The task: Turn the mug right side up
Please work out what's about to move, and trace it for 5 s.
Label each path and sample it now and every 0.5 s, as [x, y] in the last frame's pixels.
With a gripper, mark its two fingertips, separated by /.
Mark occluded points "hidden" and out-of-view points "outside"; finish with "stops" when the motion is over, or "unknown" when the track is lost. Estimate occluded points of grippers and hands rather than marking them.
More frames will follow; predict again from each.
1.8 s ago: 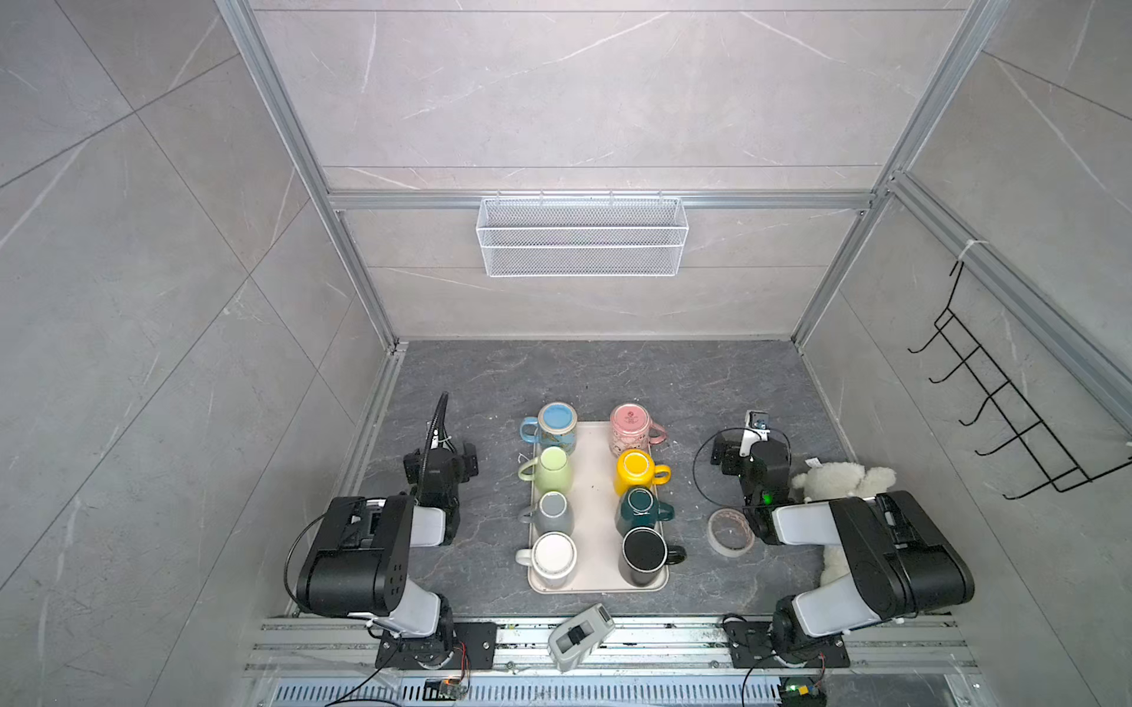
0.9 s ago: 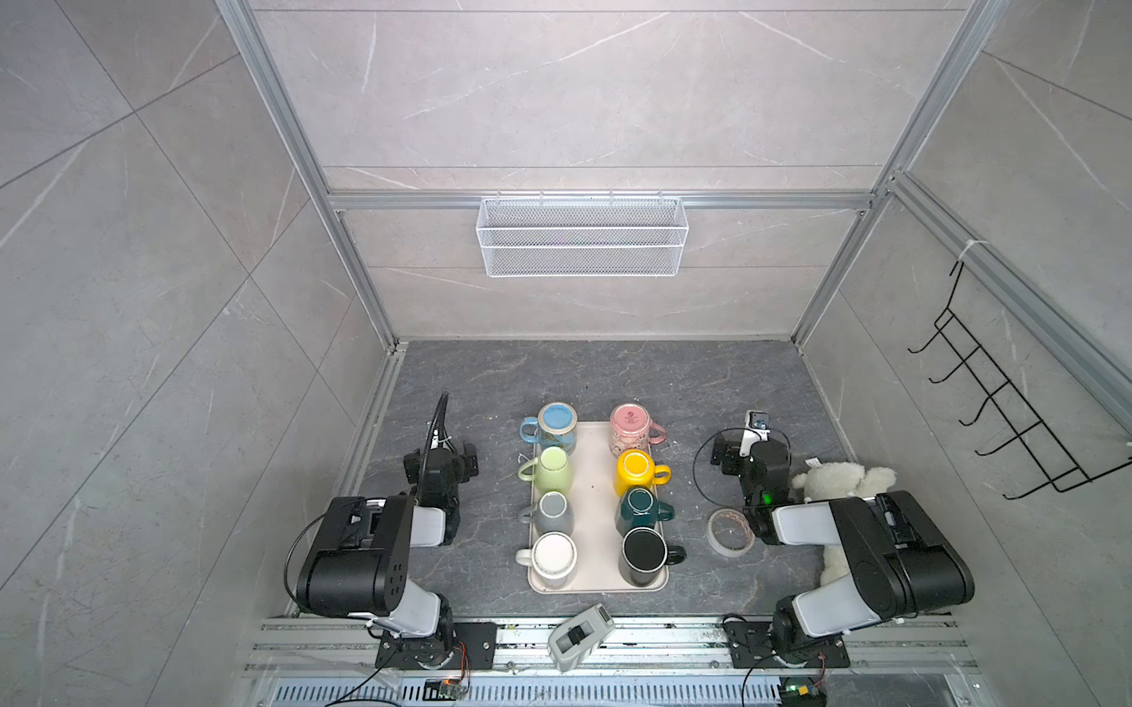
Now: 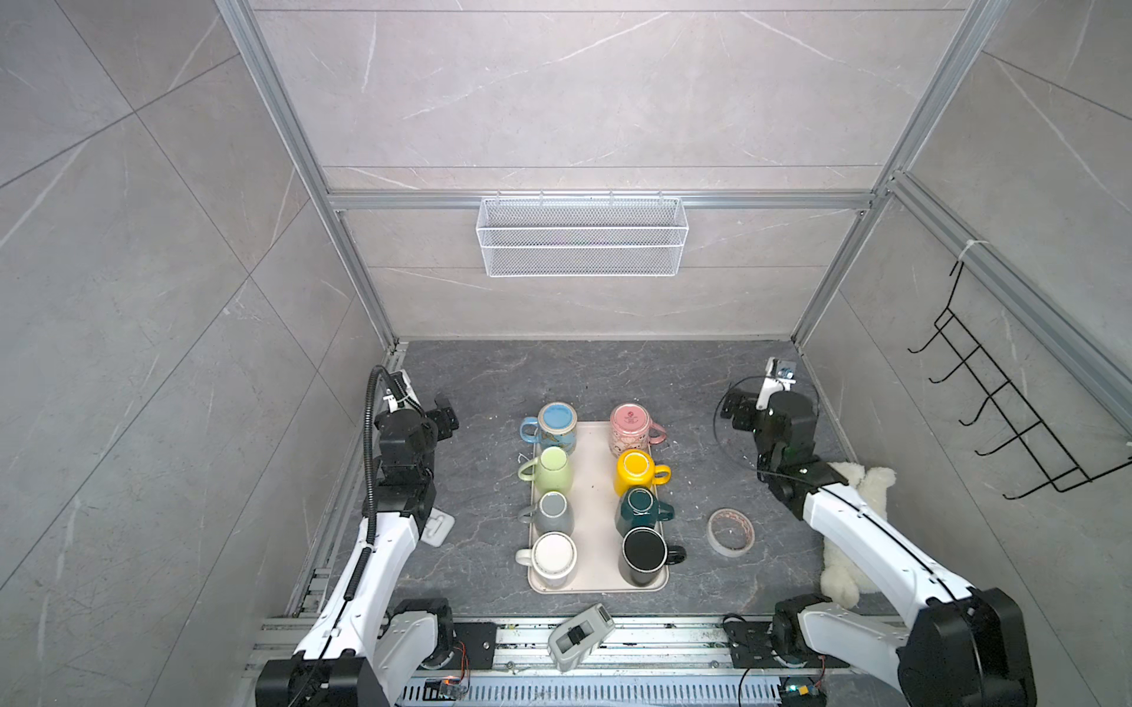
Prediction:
pink mug: [633, 428] [633, 428] [633, 428] [633, 428] [633, 427] [632, 427] [631, 425] [631, 416] [633, 398] [637, 399] [636, 411]
left gripper: [396, 398]/[442, 392] [413, 417]/[447, 421] [426, 430]/[452, 441] [428, 429]/[453, 443] [428, 427]/[452, 442] [427, 425]/[452, 441] [426, 424]/[451, 440] [426, 423]/[451, 439] [437, 404]/[462, 413] [482, 376]/[504, 382] [538, 370]/[551, 381]
right gripper: [732, 384]/[778, 387] [700, 403]/[721, 420] [674, 416]/[677, 443] [661, 419]/[663, 446] [657, 422]/[659, 445] [653, 422]/[655, 437] [648, 418]/[650, 427] [644, 397]/[647, 406] [636, 368]/[641, 376] [618, 383]/[624, 385] [600, 416]/[608, 414]

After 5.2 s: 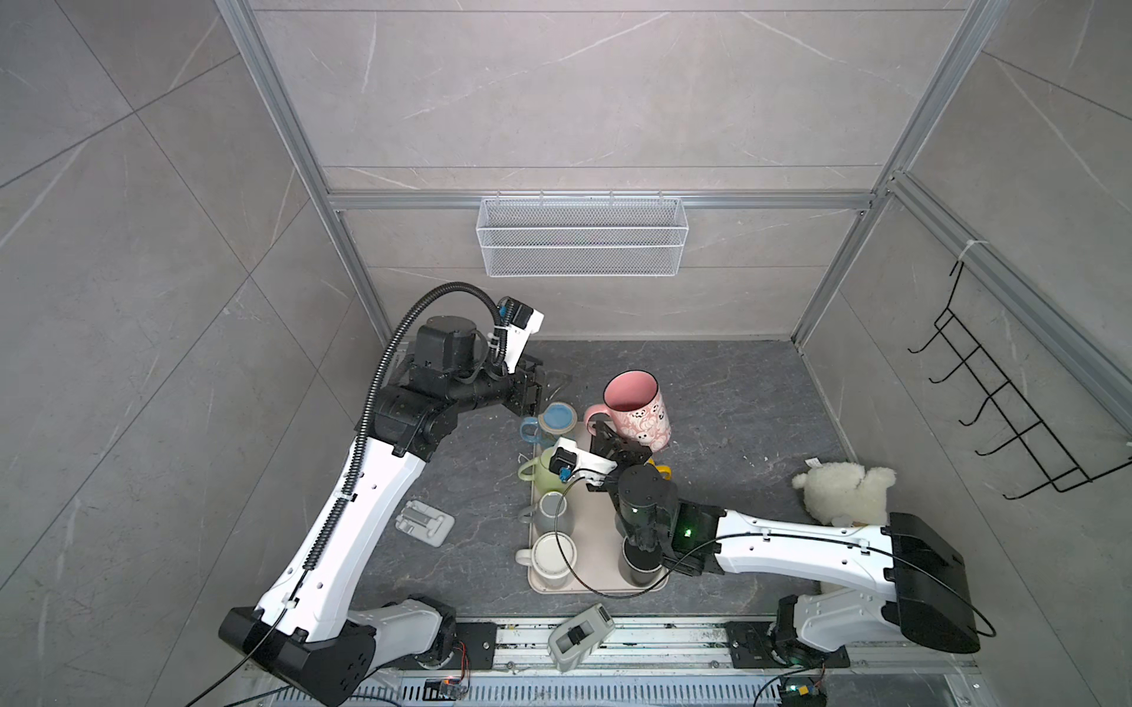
pink mug: [633, 412] [626, 408] [624, 408] [619, 404] [601, 393] [565, 379] [516, 350] [504, 367] [492, 374] stops
left gripper: [561, 375]/[568, 389] [584, 405]/[591, 426] [588, 406]/[594, 425] [588, 409]/[594, 417] [579, 403]/[586, 410] [548, 388]/[556, 393] [504, 359]/[513, 362] [492, 376]/[501, 378] [480, 383]/[489, 384] stops
right gripper: [594, 421]/[603, 419] [591, 424]/[600, 421] [590, 426]/[600, 423] [588, 427]/[602, 422] [589, 428]/[611, 411] [618, 424]/[649, 405] [651, 434]/[690, 423] [660, 449]/[702, 442] [638, 463]/[679, 456] [627, 464]/[666, 457] [621, 463]/[658, 455]

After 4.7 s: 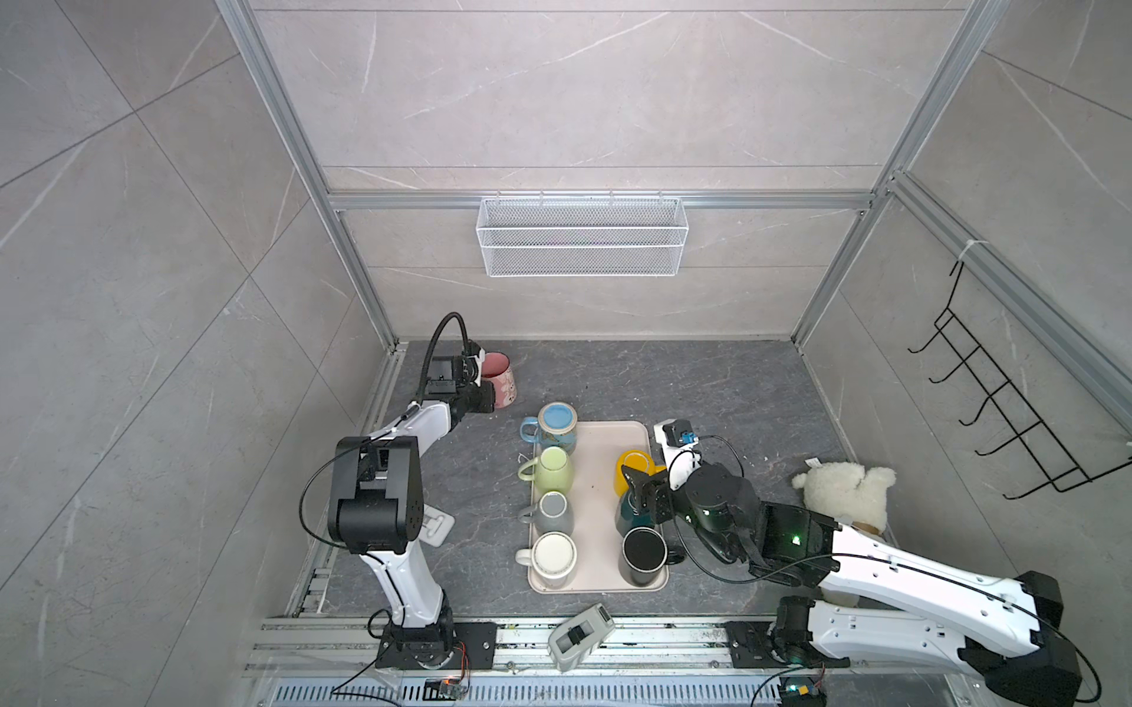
left gripper: [483, 389]/[492, 391] [478, 383]/[491, 391] [473, 378]/[490, 391] [474, 381]/[493, 399] [495, 400]/[505, 427] [521, 416]/[520, 445] [530, 419]/[528, 443] [532, 421]/[531, 440] [534, 424]/[532, 435] [536, 426]/[534, 435] [545, 414]/[543, 422]
right gripper: [623, 465]/[662, 458] [619, 461]/[655, 454] [616, 458]/[649, 450] [616, 440]/[644, 443] [619, 411]/[642, 431] [623, 403]/[646, 424] [628, 402]/[651, 424] stops

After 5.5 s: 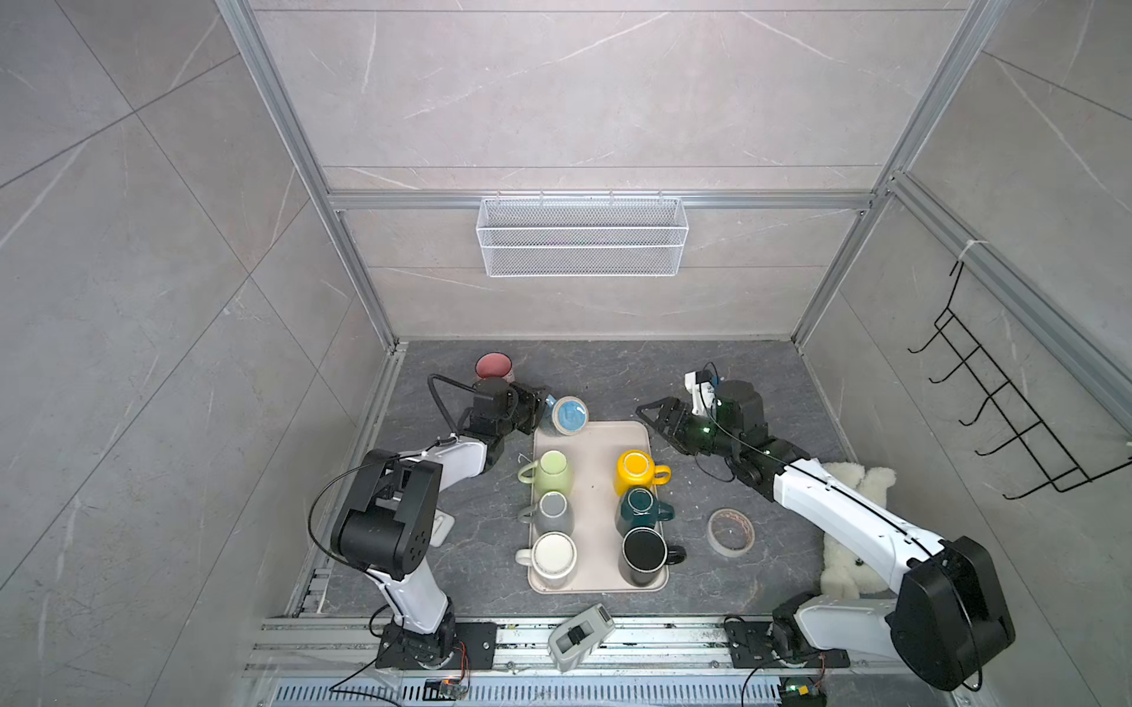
blue mug with yellow interior: [564, 414] [559, 407] [559, 389] [564, 392] [576, 396] [584, 399] [590, 401] [596, 402] [602, 399] [609, 397] [609, 391]
left gripper: [547, 394]/[547, 403] [555, 376]/[561, 384] [578, 399]/[585, 405] [592, 405]/[600, 410] [599, 416]/[606, 421] [604, 423]/[611, 429] [608, 428]/[616, 433] [609, 430]/[619, 437] [597, 422]/[618, 437] [584, 413]/[617, 437] [561, 420]/[589, 446]
right gripper: [635, 408]/[658, 430] [637, 412]/[660, 431] [639, 410]/[660, 428] [637, 392]/[656, 410] [628, 399]/[647, 415] [621, 406]/[639, 422] [616, 414]/[632, 429] [613, 420]/[626, 434] [616, 416]/[625, 428] [619, 413]/[625, 422] [616, 405]/[622, 414]

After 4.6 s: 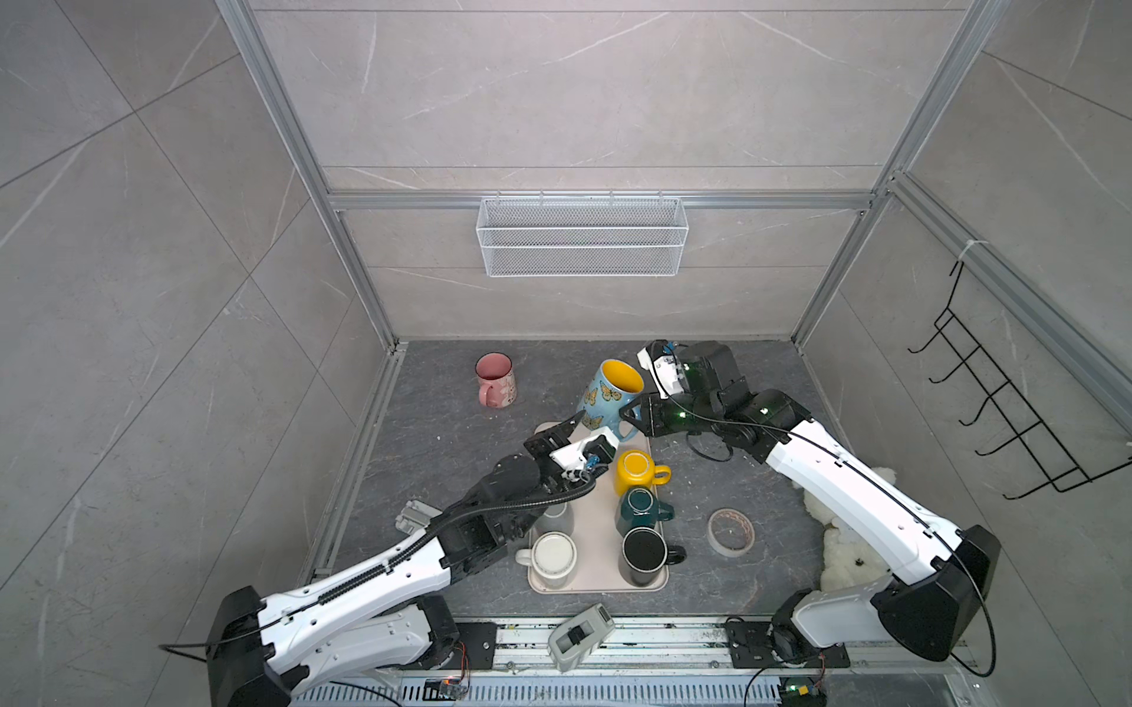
blue mug with yellow interior: [610, 396] [609, 389] [587, 362] [552, 359] [547, 362] [543, 371] [538, 376] [532, 378] stops
left gripper: [582, 412]/[617, 437] [555, 422]/[582, 448] [527, 428]/[550, 460] [501, 447]/[522, 456] [504, 419]/[522, 419] [513, 419]/[529, 422] [515, 421]/[531, 424] [511, 422]/[529, 426] [507, 426]/[526, 430] [503, 430]/[523, 434] [505, 435]/[522, 443]
right gripper: [619, 412]/[624, 421] [616, 404]/[621, 412] [591, 375]/[596, 384] [552, 368]/[555, 376] [545, 371]/[550, 380] [540, 380]/[545, 389] [534, 387]/[540, 396] [529, 389]/[534, 398] [527, 390]/[533, 399] [524, 390]/[533, 401] [527, 378]/[538, 394]

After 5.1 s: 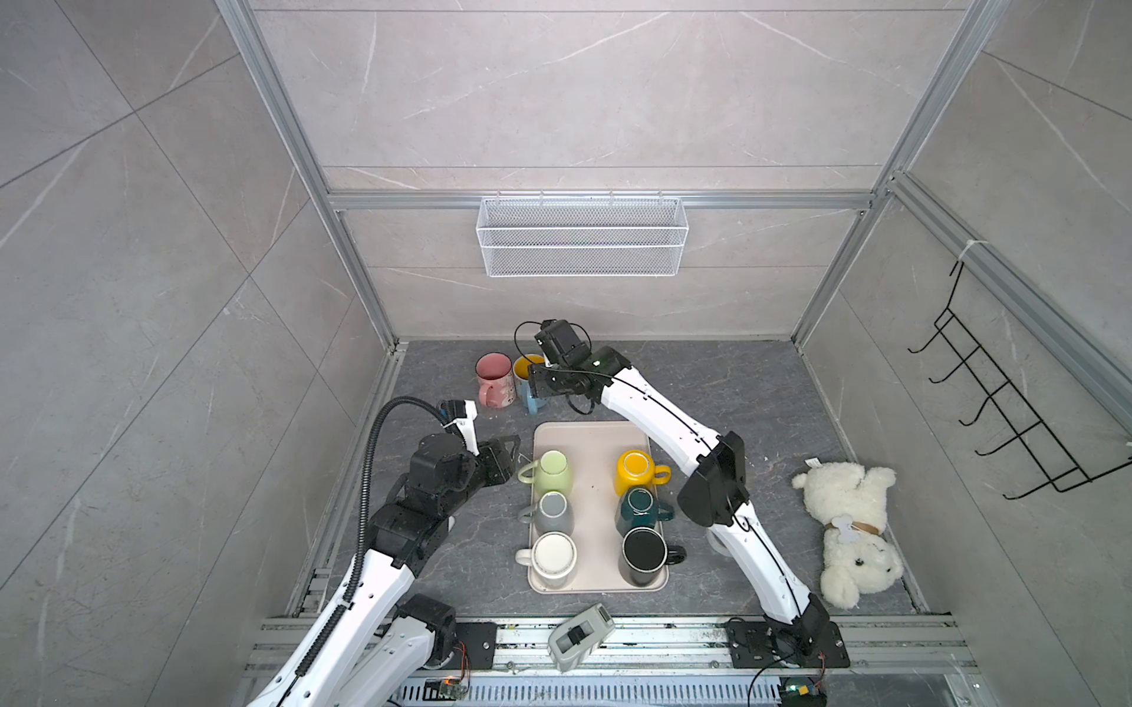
light green mug: [550, 474] [550, 474] [550, 474] [550, 474] [550, 474] [550, 474] [550, 474] [551, 476] [553, 466] [548, 453] [545, 431]
left gripper: [506, 437]/[522, 447] [508, 435]/[524, 454] [518, 444]/[518, 478] [520, 448]/[518, 485] [524, 450]/[521, 486] [531, 455]/[527, 486] [535, 460]/[533, 479] [537, 460]/[535, 473] [543, 442]/[542, 453] [550, 423]/[549, 432] [552, 405]/[559, 410]
right gripper: [529, 373]/[540, 391] [573, 385]/[582, 405] [614, 389]/[625, 410] [624, 396]/[635, 416] stops

